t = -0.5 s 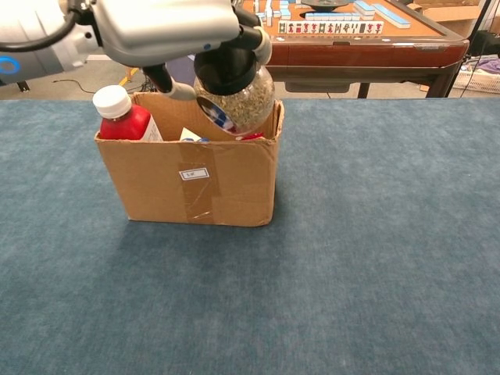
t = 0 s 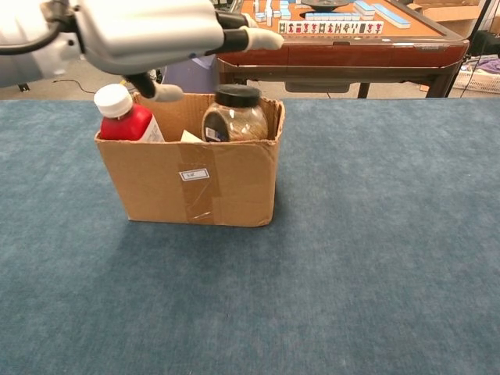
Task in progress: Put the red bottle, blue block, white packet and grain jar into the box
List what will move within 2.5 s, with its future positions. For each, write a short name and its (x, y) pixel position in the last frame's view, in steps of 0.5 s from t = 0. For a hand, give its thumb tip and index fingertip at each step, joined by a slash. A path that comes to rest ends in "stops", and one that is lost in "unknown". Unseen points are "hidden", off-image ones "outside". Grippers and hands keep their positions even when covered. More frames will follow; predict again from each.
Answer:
five-fingered robot hand: (180, 93)/(280, 41) (112, 101)/(210, 41) (23, 148)/(86, 104) outside outside outside

